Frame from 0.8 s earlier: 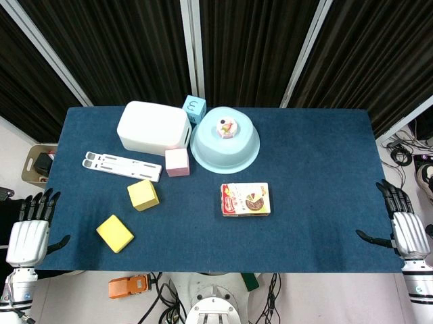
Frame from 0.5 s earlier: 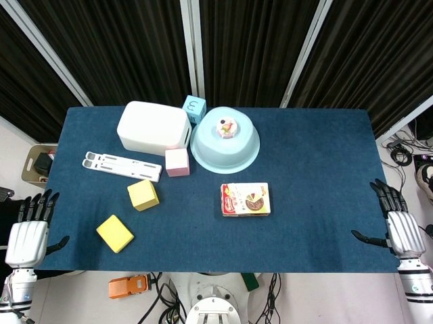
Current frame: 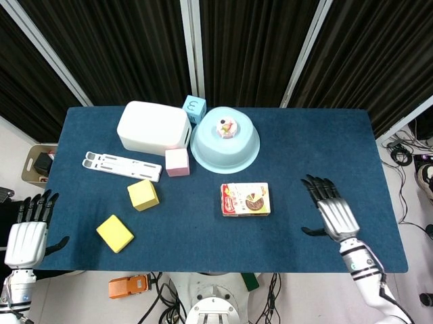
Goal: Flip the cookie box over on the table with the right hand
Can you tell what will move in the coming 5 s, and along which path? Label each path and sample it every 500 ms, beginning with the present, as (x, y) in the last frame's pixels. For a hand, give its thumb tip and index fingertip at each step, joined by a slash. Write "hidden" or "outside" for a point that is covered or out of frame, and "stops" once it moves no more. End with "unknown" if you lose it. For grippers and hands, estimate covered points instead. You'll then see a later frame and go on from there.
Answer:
cookie box: (245, 199) (245, 199) (245, 199) (245, 198) (246, 191) (259, 187) (260, 194) (269, 194) stops
right hand: (302, 228)/(301, 180) (252, 224)/(246, 178) (230, 218)/(225, 176) (229, 214)/(226, 177) (235, 205)/(237, 168) (252, 198)/(261, 164) (257, 207)/(264, 172) (272, 211)/(279, 166) (278, 216)/(282, 165) (276, 214)/(274, 164) (271, 211)/(265, 164)

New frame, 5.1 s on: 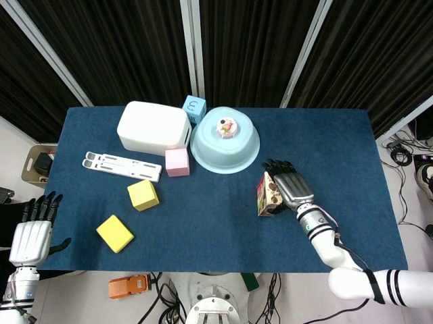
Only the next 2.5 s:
cookie box: (269, 194) (264, 192) (254, 185) (251, 193) (254, 197) (256, 197)
right hand: (270, 211)/(263, 164) (262, 205)/(258, 168) (260, 198)/(261, 161) (260, 207)/(261, 170) (277, 214)/(278, 171) (327, 218)/(338, 172)

